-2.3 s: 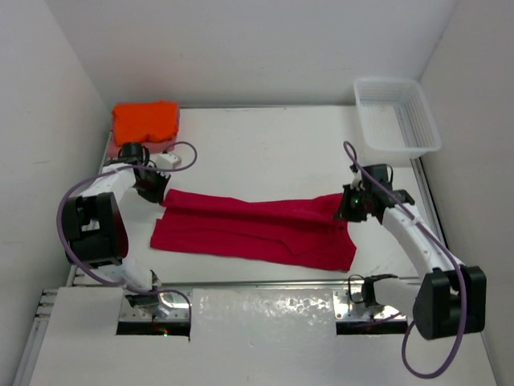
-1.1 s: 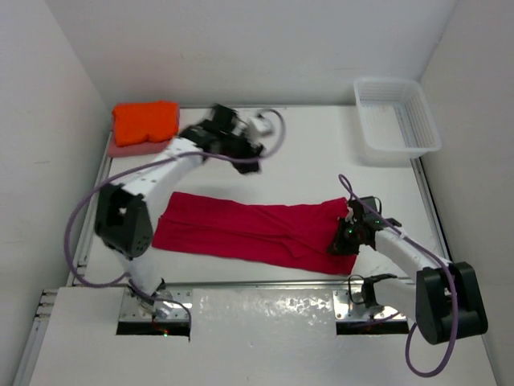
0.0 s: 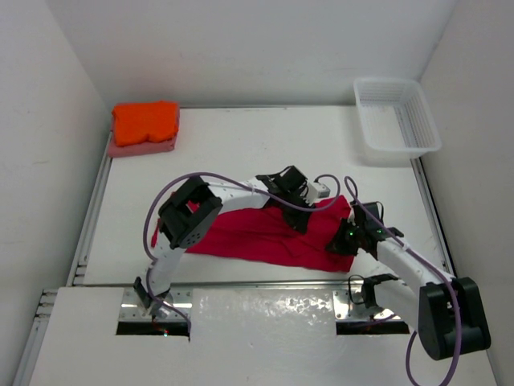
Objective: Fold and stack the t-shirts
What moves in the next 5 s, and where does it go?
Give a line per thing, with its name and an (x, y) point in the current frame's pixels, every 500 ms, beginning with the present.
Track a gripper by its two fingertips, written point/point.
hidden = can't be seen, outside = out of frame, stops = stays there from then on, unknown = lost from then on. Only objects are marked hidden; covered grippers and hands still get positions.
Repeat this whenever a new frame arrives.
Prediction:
robot's left gripper: (305, 232)/(305, 233) (307, 224)/(307, 224) (301, 233)/(301, 233) (295, 222)/(295, 222) (296, 217)/(296, 217) (284, 211)/(298, 223) (293, 207)/(295, 210) (289, 218)/(293, 222) (284, 224)/(289, 230) (284, 223)/(289, 229) (291, 185)/(300, 198)
robot's right gripper: (326, 247)/(326, 247) (332, 236)/(332, 236) (329, 248)/(329, 248) (329, 228)/(329, 228) (331, 219)/(333, 220) (339, 204)/(348, 206) (330, 212)/(335, 214) (330, 216)/(336, 218) (332, 212)/(332, 212) (332, 208)/(334, 209) (339, 184)/(355, 188)

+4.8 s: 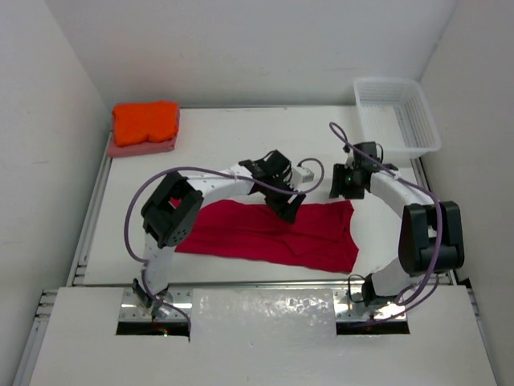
red t-shirt: (259, 232) (259, 232) (259, 232) (255, 228) (245, 207) (248, 183) stops
robot's left gripper: (285, 211)/(292, 221) (217, 152)/(231, 160) (182, 187)/(194, 191) (180, 201)/(180, 201) (169, 214)/(169, 214) (188, 221)/(192, 224) (189, 223)/(194, 228) (171, 197)/(179, 199) (168, 191)/(177, 192) (166, 187)/(175, 188) (165, 186)/(175, 188)
robot's right gripper: (331, 194)/(343, 196) (346, 227)/(363, 235) (339, 264)/(355, 274) (342, 252)/(342, 252) (324, 177)/(324, 177) (308, 125)/(312, 128) (323, 117)/(341, 131) (261, 229)/(285, 235) (220, 253)/(238, 262) (235, 244)/(246, 255) (235, 245)/(238, 248)

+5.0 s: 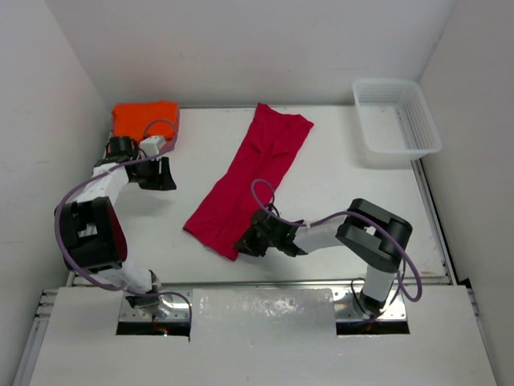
red t-shirt: (251, 182) (256, 184) (270, 197) (272, 199) (273, 199) (273, 201) (274, 180) (273, 174) stops
robot's left gripper: (165, 186)/(175, 188) (182, 191)/(189, 196) (221, 238)/(214, 250) (234, 257)/(226, 264) (239, 266)/(239, 267) (251, 262)/(251, 262) (248, 196)/(248, 196) (245, 177)/(245, 177) (244, 174)/(246, 179) (232, 150)/(238, 159) (218, 150)/(226, 157)
robot's right gripper: (235, 245)/(238, 247) (259, 246)/(259, 246) (289, 266)/(289, 266) (293, 268)/(297, 270) (291, 270)/(298, 272) (300, 270)/(300, 270) (302, 204)/(302, 204) (300, 183)/(300, 183) (298, 175)/(301, 177) (320, 152)/(322, 152) (277, 203)/(277, 203)

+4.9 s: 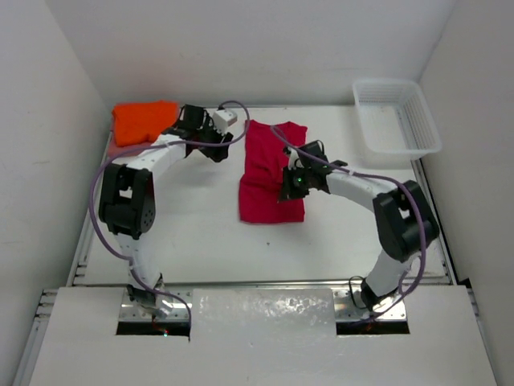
red t-shirt: (273, 173) (273, 173) (275, 169) (275, 169) (275, 169) (277, 172) (278, 195) (277, 207) (276, 203) (275, 206) (274, 212)
robot's left gripper: (218, 148)/(227, 156) (217, 154)/(225, 162) (228, 166)/(233, 177) (252, 204)/(246, 224) (253, 207)/(249, 221) (250, 212)/(250, 212) (239, 237)/(239, 237) (246, 205)/(246, 205) (248, 174)/(248, 174) (240, 189)/(240, 189) (236, 219)/(236, 219)
robot's right gripper: (278, 199)/(278, 199) (275, 183)/(275, 183) (278, 148)/(278, 148) (305, 185)/(319, 189) (297, 207)/(309, 213) (299, 212)/(299, 212) (303, 241)/(303, 241) (304, 222)/(304, 222) (307, 188)/(307, 188) (310, 200)/(310, 200) (304, 231)/(304, 231)

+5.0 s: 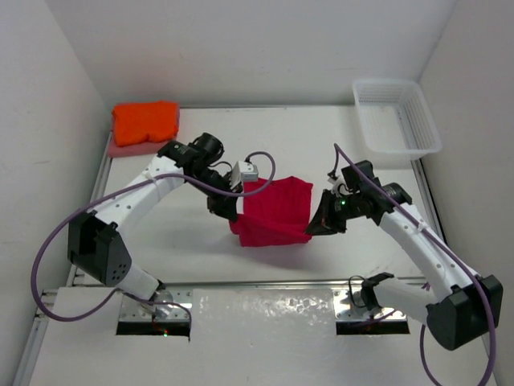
red t-shirt: (274, 212) (275, 214) (276, 205) (274, 198) (273, 196) (277, 190) (269, 182) (267, 182) (270, 183) (261, 177) (220, 151)
robot's left gripper: (236, 219)/(236, 219) (240, 209)/(240, 209) (249, 177)/(249, 177) (242, 159)/(248, 164) (229, 147)/(235, 150) (254, 174)/(259, 176) (230, 150)/(249, 157) (225, 182)/(244, 186) (250, 180)/(263, 179) (251, 181)/(251, 180) (203, 139)/(204, 139)
robot's right gripper: (304, 231)/(304, 231) (305, 221)/(305, 221) (305, 186)/(305, 186) (304, 168)/(309, 173) (308, 157)/(308, 158) (298, 176)/(298, 176) (304, 157)/(314, 161) (290, 179)/(304, 184) (281, 180)/(293, 185) (284, 184)/(298, 191) (308, 194)/(329, 199)

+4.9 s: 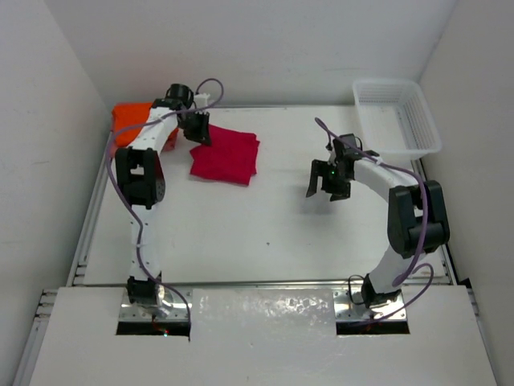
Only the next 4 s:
red t-shirt: (226, 155) (203, 138) (175, 122) (146, 115) (146, 123) stops
robot's left gripper: (210, 144)/(210, 144) (183, 124)/(183, 124) (163, 100)/(163, 100) (123, 102)/(123, 102) (110, 123)/(129, 124) (80, 118)/(107, 116) (134, 170)/(160, 178) (129, 223)/(156, 237) (131, 217)/(157, 231)
robot's right gripper: (308, 193)/(328, 199) (311, 194)/(332, 199) (317, 197)/(339, 201) (319, 197)/(341, 201) (318, 193)/(340, 196) (317, 190)/(339, 194) (319, 194)/(345, 196) (322, 220)/(347, 224) (324, 218)/(349, 221)

